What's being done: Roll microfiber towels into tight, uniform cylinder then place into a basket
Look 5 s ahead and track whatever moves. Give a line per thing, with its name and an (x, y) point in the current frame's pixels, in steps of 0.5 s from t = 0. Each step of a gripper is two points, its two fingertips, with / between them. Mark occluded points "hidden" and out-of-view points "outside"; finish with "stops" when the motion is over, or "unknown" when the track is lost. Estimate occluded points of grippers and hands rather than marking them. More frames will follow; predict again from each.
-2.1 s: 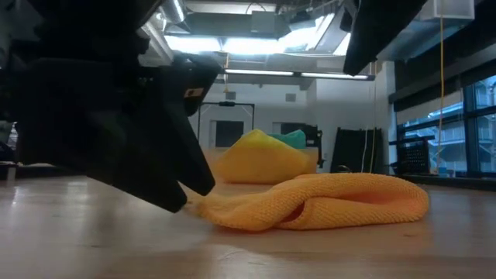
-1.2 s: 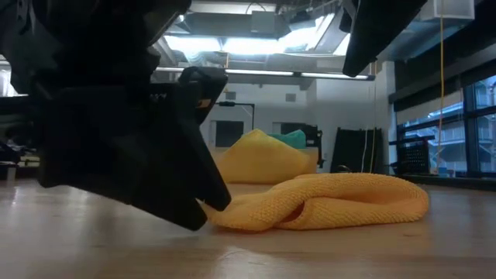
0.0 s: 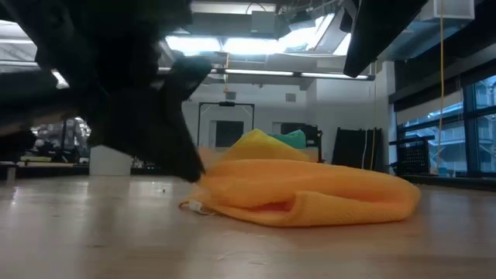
orange microfiber towel: (308, 194) (304, 194) (304, 194) (304, 194) (304, 194) (304, 194) (335, 185) (384, 170) (384, 161) (388, 158) (390, 157)
robot's left gripper: (201, 174)/(201, 174) (197, 186)/(197, 186) (198, 185)/(193, 190) (191, 190)/(185, 195) (190, 190)/(185, 195) (190, 191)/(184, 197) (191, 190)/(185, 195) (186, 194)/(180, 199) (167, 139)/(148, 148) (185, 134)/(169, 142) (221, 116)/(211, 122)
robot's right gripper: (354, 72)/(354, 73) (354, 72)/(354, 73) (350, 62)/(350, 62) (309, 115)/(308, 116) (297, 160)/(281, 161) (298, 221)/(277, 212) (353, 234)/(349, 233) outside (483, 127)/(481, 127) (403, 75)/(403, 75) (367, 108)/(366, 108)

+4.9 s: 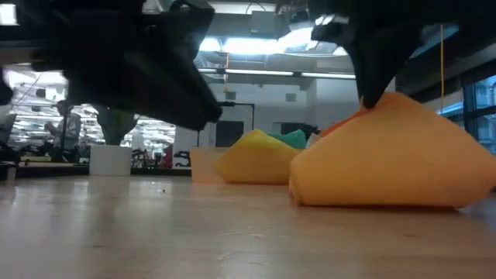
orange microfiber towel: (392, 157) (385, 162) (380, 169) (380, 170) (381, 171) (383, 179) (385, 183) (385, 183) (386, 184) (387, 182) (371, 173)
robot's left gripper: (215, 120)/(204, 126) (257, 132)/(252, 137) (266, 143)/(262, 147) (265, 144)/(261, 148) (301, 122)/(299, 124) (306, 152)/(305, 154) (307, 151)/(305, 154) (308, 149)/(306, 152) (308, 149)/(306, 153) (307, 152)/(304, 155) (276, 138)/(272, 142)
robot's right gripper: (370, 105)/(370, 105) (349, 129)/(349, 129) (346, 135)/(339, 132) (335, 86)/(323, 88) (365, 127)/(352, 125) (365, 183)/(356, 176) (351, 145)/(345, 144) (415, 147)/(385, 145) (410, 210)/(383, 195) (408, 211)/(406, 210) (386, 167)/(385, 168)

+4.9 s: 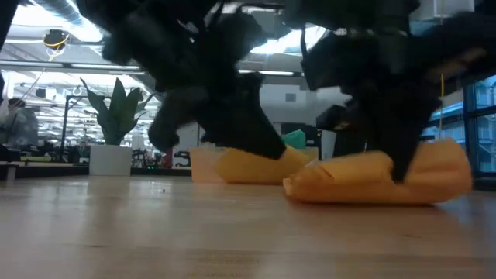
orange microfiber towel: (381, 176) (344, 166) (320, 159) (322, 164) (324, 179) (327, 183) (329, 177) (329, 179) (328, 180) (326, 184) (322, 182)
robot's left gripper: (284, 153)/(281, 157) (272, 115)/(267, 119) (270, 105)/(263, 110) (275, 132)/(271, 135) (273, 157)/(270, 161) (274, 187)/(271, 191) (271, 190)/(268, 195) stops
robot's right gripper: (401, 186)/(399, 186) (356, 141)/(355, 142) (324, 142)/(323, 143) (328, 143)/(327, 144) (329, 176)/(328, 177) (323, 188)/(319, 191) (332, 162)/(321, 175) (355, 139)/(339, 150) (372, 167)/(347, 168) (357, 209)/(336, 200) (334, 207)/(322, 195)

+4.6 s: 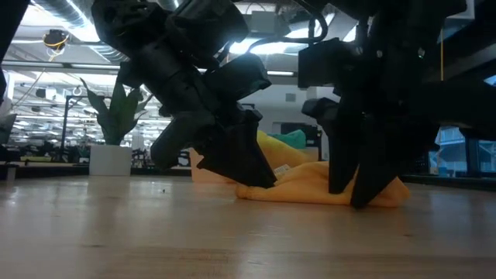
orange microfiber towel: (325, 184) (321, 181) (317, 178) (310, 168) (290, 147) (329, 167) (316, 177) (316, 177) (310, 180) (307, 183) (315, 178)
robot's left gripper: (270, 192)/(267, 196) (269, 194)/(266, 197) (268, 189)/(265, 193) (222, 155)/(217, 158) (214, 130)/(207, 132) (216, 129)/(209, 132) (234, 131)/(229, 133) (264, 139)/(259, 141) (261, 172)/(255, 176) (251, 181)/(245, 184) (249, 182)/(243, 185)
robot's right gripper: (351, 209)/(332, 198) (335, 213)/(323, 200) (336, 218)/(335, 217) (332, 169)/(332, 169) (312, 112)/(312, 112) (348, 138)/(348, 138) (331, 182)/(331, 182) (330, 183)/(330, 183) (321, 179)/(320, 187) (319, 162)/(313, 193) (327, 102)/(331, 152)

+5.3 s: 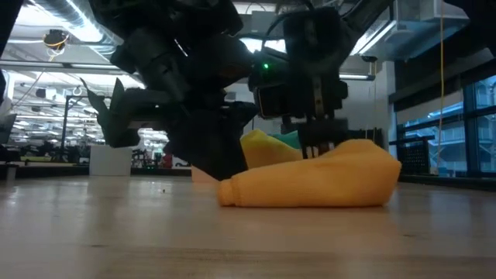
orange microfiber towel: (315, 177) (312, 177) (311, 177) (310, 177) (309, 176) (300, 177) (284, 179) (277, 179) (280, 179) (287, 181) (285, 181)
robot's left gripper: (247, 183)/(241, 186) (245, 185)/(239, 187) (247, 185)/(241, 188) (248, 185)/(241, 187) (246, 185)/(240, 188) (242, 189)/(236, 192) (220, 178)/(213, 181) (165, 169)/(156, 170) (115, 177)/(104, 176) (24, 169)/(6, 164) outside
robot's right gripper: (318, 76)/(325, 127) (322, 73)/(325, 109) (315, 95)/(305, 111) (300, 86)/(287, 103) (301, 123)/(288, 132) (311, 180)/(293, 176) (309, 181)/(292, 178) (297, 185)/(282, 182) (302, 189)/(287, 185) (301, 188)/(286, 186) (301, 195)/(286, 191)

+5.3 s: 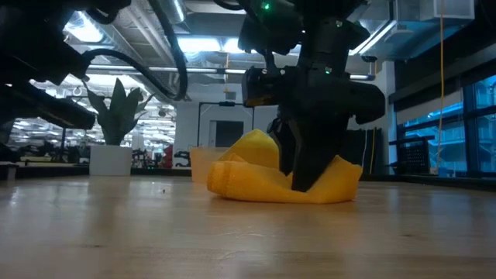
orange microfiber towel: (284, 181) (282, 177) (285, 153) (269, 106) (270, 127) (274, 134) stops
robot's left gripper: outside outside outside outside outside outside outside outside (103, 132)/(103, 132) (159, 68)/(159, 68) (165, 70)/(165, 70)
robot's right gripper: (306, 209)/(292, 204) (297, 208)/(296, 208) (291, 158)/(290, 157) (273, 93)/(272, 93) (275, 133)/(274, 133) (278, 143)/(277, 141) (279, 134)/(276, 128) (274, 79)/(272, 77) (294, 12)/(294, 13) (340, 11)/(340, 11) (382, 54)/(382, 54)

